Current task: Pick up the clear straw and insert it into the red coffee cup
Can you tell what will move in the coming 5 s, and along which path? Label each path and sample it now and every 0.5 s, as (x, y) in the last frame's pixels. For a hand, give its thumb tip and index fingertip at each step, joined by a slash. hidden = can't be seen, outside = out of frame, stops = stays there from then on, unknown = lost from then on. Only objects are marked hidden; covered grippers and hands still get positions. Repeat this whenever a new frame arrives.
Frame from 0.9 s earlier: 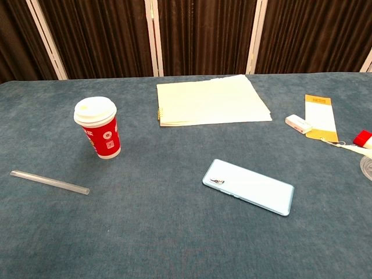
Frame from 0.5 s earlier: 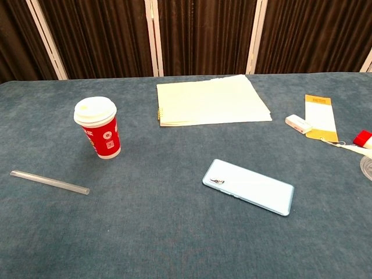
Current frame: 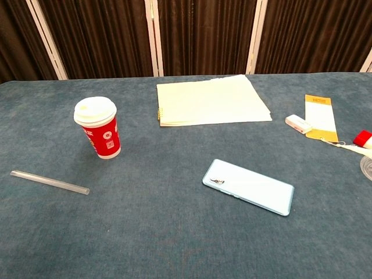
clear plastic straw: (50, 182) (50, 182) (50, 182) (50, 182) (49, 183) (45, 174) (43, 151) (55, 85) (70, 59) (79, 54) (80, 60)
left robot hand: outside outside (8, 185)/(16, 173) (45, 184)/(53, 175) (52, 191)/(59, 182) (51, 184)/(56, 177) (52, 156)/(53, 148) (62, 89)/(58, 80) (76, 60)/(70, 52) (85, 53)/(77, 46) (85, 58)/(78, 52)

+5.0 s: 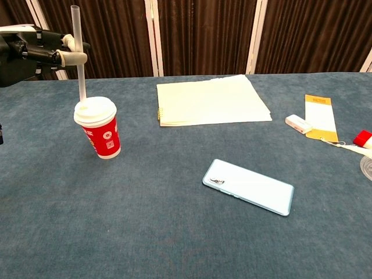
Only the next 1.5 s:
clear plastic straw: (80, 60) (77, 69) (81, 102) (84, 112)
left robot hand: (85, 58)/(78, 52) (83, 66)/(75, 59) (82, 72)/(86, 61) (71, 67)/(79, 49)

